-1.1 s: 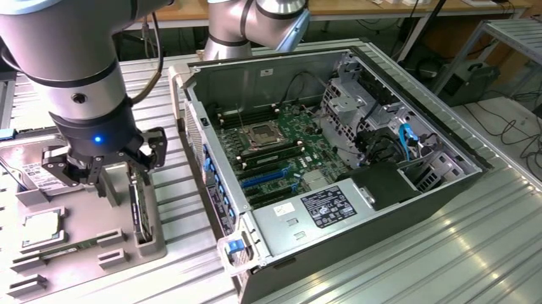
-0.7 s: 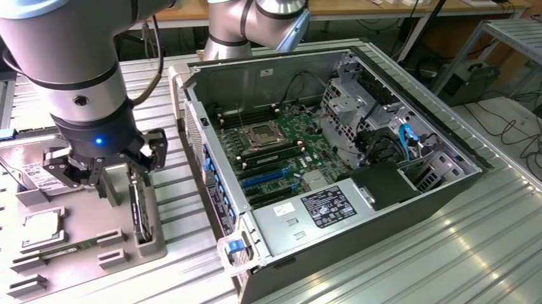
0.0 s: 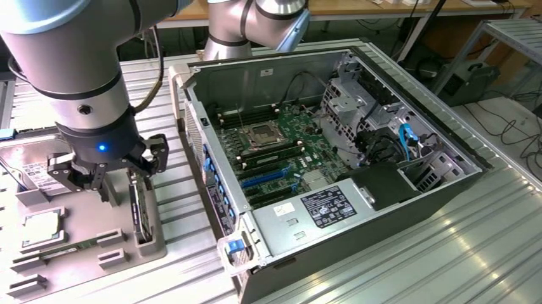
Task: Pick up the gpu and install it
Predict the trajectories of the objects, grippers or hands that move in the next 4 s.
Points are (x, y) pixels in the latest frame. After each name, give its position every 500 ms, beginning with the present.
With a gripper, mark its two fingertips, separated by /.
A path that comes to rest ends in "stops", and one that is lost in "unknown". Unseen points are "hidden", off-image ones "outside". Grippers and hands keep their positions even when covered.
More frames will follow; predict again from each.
gripper: (147, 186)/(109, 196) (148, 190)/(110, 200) (150, 194)/(112, 203) (151, 197)/(114, 207) (151, 200)/(115, 209) stops

